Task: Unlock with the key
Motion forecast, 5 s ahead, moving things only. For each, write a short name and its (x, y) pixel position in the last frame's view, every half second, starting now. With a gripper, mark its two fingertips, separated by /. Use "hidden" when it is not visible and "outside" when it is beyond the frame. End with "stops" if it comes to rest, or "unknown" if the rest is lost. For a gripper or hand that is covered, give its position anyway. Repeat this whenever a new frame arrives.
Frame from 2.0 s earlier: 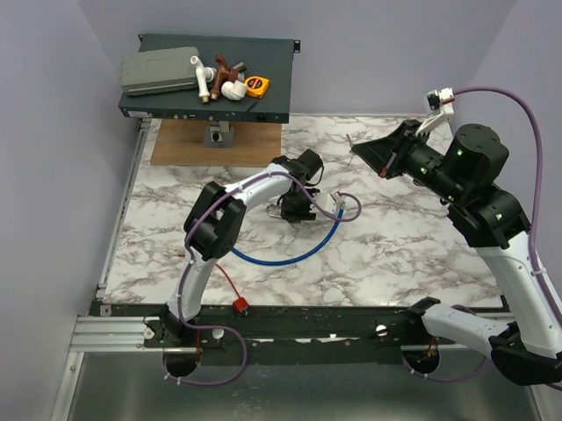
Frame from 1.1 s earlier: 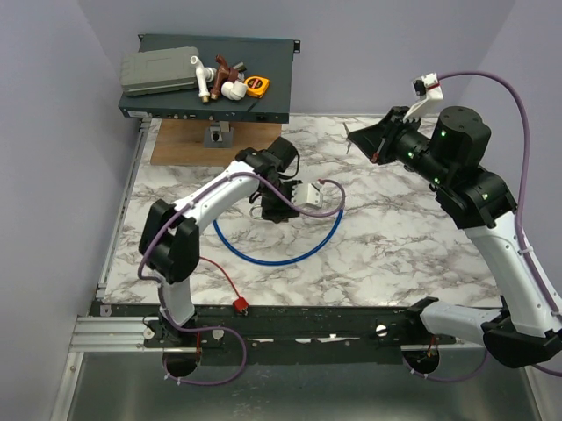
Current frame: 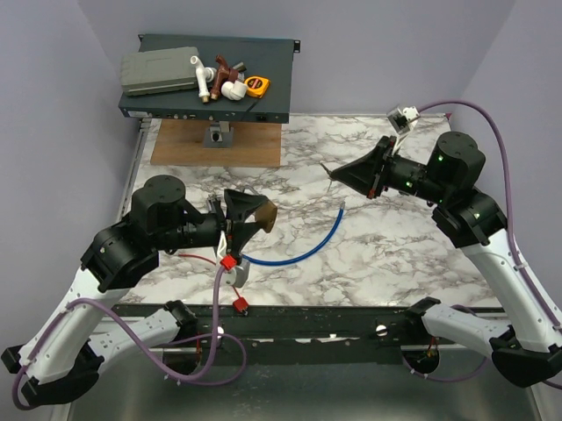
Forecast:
brass padlock: (261, 209) (268, 211) (266, 204) (264, 235) (273, 259) (275, 264) (276, 268) stops
small silver keys: (329, 175) (327, 182) (323, 188) (321, 216) (309, 242) (305, 252) (302, 259) (300, 261) (299, 261) hidden hidden
robot's left gripper: (267, 203)/(263, 223) (272, 206)/(270, 224) (272, 197)/(271, 218) (272, 227)/(269, 241) (282, 253)/(278, 263) (285, 257)/(281, 267) (287, 261)/(282, 271) stops
robot's right gripper: (333, 171)/(333, 171) (330, 180)/(330, 180) (325, 187)/(325, 187) (323, 211)/(323, 211) (312, 239)/(312, 239) (312, 257)/(312, 257) (310, 257)/(310, 257) (308, 258)/(308, 258) stops

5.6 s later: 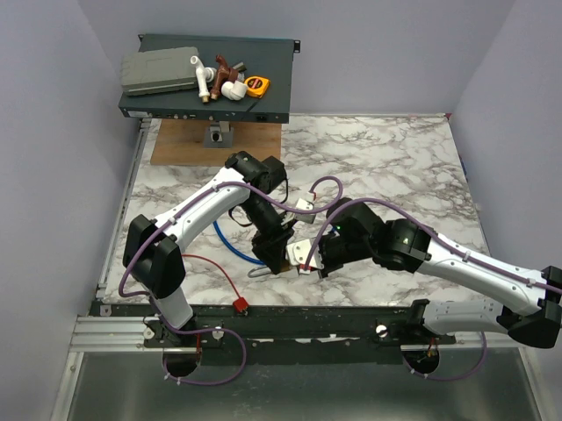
brass padlock: (271, 268) (270, 268) (268, 268) (267, 267) (266, 266) (266, 265) (266, 262) (268, 259) (272, 256) (275, 254) (276, 255)
robot's left gripper: (284, 262)/(280, 272) (283, 262)/(279, 272) (281, 261)/(277, 270) (279, 262)/(276, 271) (279, 261)/(276, 270) (279, 259)/(276, 269) (281, 254)/(277, 264) (282, 251)/(279, 260) (290, 247)/(285, 255) stops
robot's right gripper: (302, 260)/(302, 260) (300, 262)/(300, 262) (296, 262)/(296, 262) (294, 263)/(294, 263) (293, 263)/(293, 263) (292, 262)/(292, 262) (290, 258)/(290, 258) (288, 256)/(288, 256) (288, 264)/(285, 243) (287, 261)/(284, 248) (287, 257)/(286, 255)

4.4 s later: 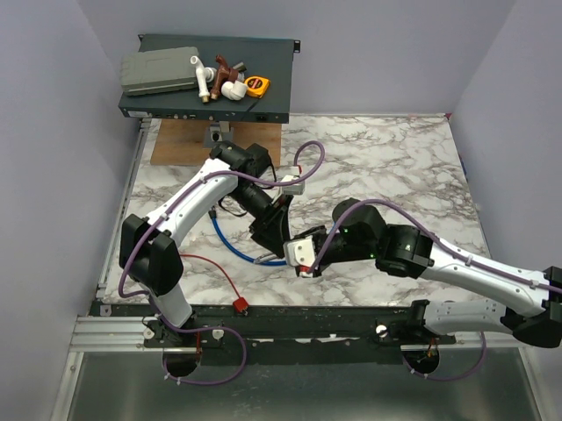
brass padlock: (275, 253) (276, 255) (274, 250) (270, 242) (267, 238) (266, 237) (269, 235) (273, 237) (275, 245) (275, 248) (275, 251)
small silver keys: hidden hidden hidden hidden hidden hidden hidden (295, 235) (299, 246) (299, 250) (299, 256)
robot's left gripper: (290, 246)/(286, 255) (290, 247)/(287, 253) (270, 226)/(264, 259) (276, 217)/(274, 253) (278, 228)/(276, 254) (277, 242)/(277, 247) (276, 244)/(276, 249) (281, 237)/(281, 242) (284, 252)/(284, 257) stops
robot's right gripper: (286, 259)/(283, 245) (287, 258)/(286, 256) (287, 252)/(287, 250) (280, 245)/(280, 243) (275, 240)/(275, 237) (272, 237)/(272, 235) (272, 241)/(277, 212) (307, 233)/(314, 210) (302, 244)/(307, 225) (301, 256)/(303, 244) (302, 254)/(302, 251)

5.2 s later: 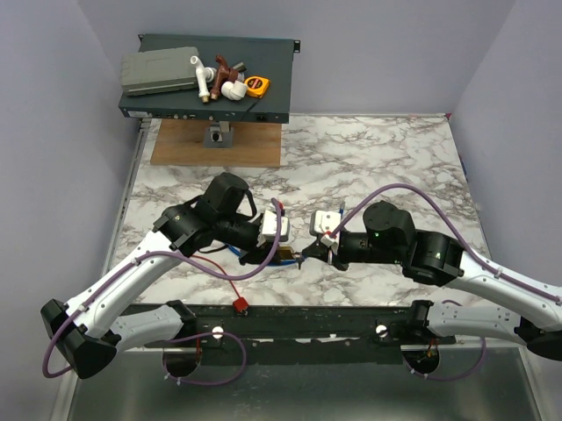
brass padlock: (275, 252) (273, 248) (273, 241) (274, 231) (273, 231) (273, 231) hidden hidden hidden hidden (291, 217)
small silver keys: (299, 258) (295, 250) (294, 241) (296, 233) (295, 234) (294, 224) (294, 208) (303, 213) (313, 219) hidden hidden
robot's left gripper: (284, 257)/(283, 262) (281, 257)/(281, 262) (281, 241)/(281, 247) (283, 235)/(283, 240) (282, 235)/(281, 241) (279, 224)/(279, 230) (279, 204)/(279, 210) (288, 195)/(288, 201) (298, 215)/(298, 221) (300, 215)/(300, 221) (303, 189)/(302, 216)
robot's right gripper: (302, 252)/(302, 252) (296, 252)/(296, 252) (293, 242)/(295, 231) (300, 234)/(306, 214) (295, 226)/(296, 225) (292, 220)/(292, 220) (293, 206)/(293, 206) (300, 210)/(304, 196) (305, 214)/(307, 190) (298, 214)/(298, 209) (303, 217)/(303, 215)

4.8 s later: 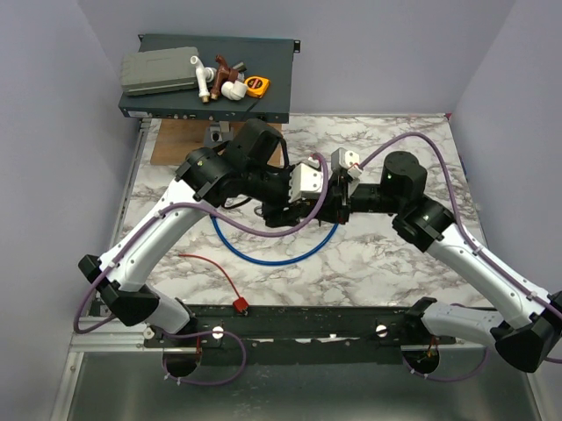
brass padlock: (288, 213) (296, 222) (288, 222) (283, 222) hidden (284, 208) (284, 205) (283, 206) (281, 219) stops
small silver keys: hidden hidden hidden (309, 224) hidden (304, 216) (304, 217) hidden hidden (298, 228) (301, 228)
robot's left gripper: (302, 204)/(301, 224) (281, 190)/(281, 216) (267, 222)/(266, 237) (266, 213)/(266, 216) (265, 202)/(265, 211) (252, 194)/(258, 214) (247, 206)/(252, 217) (245, 212)/(251, 222) (244, 211)/(249, 221) (241, 210)/(247, 221) (225, 201)/(242, 223)
robot's right gripper: (298, 209)/(298, 207) (303, 220)/(303, 217) (292, 220)/(293, 218) (290, 209)/(291, 207) (292, 203)/(293, 203) (288, 206)/(289, 206) (287, 202)/(288, 201) (285, 201)/(287, 199) (286, 220)/(287, 219) (283, 221)/(287, 218) (287, 205)/(307, 197)

